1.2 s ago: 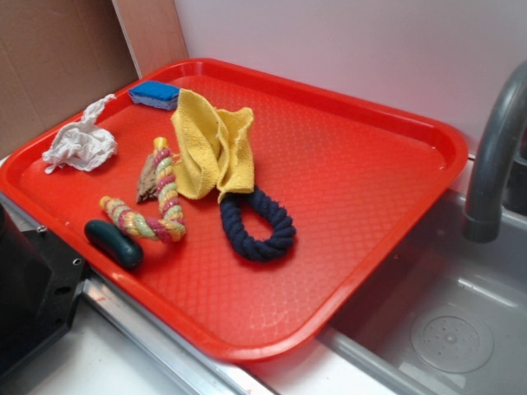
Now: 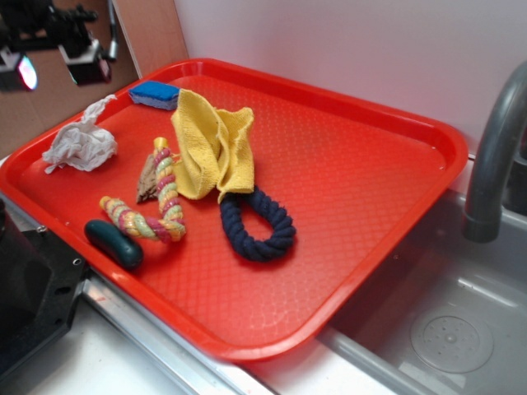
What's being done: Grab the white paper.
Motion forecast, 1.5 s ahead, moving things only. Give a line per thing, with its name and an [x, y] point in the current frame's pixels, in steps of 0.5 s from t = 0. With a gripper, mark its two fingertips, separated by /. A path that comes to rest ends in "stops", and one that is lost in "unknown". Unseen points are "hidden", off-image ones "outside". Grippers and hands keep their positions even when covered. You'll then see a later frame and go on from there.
crumpled white paper: [81, 142] [83, 144] [96, 144] [75, 158]
robot's right gripper: [34, 86]/[94, 81] [37, 153]/[97, 138] [77, 159]/[126, 153] [71, 167]/[90, 169]

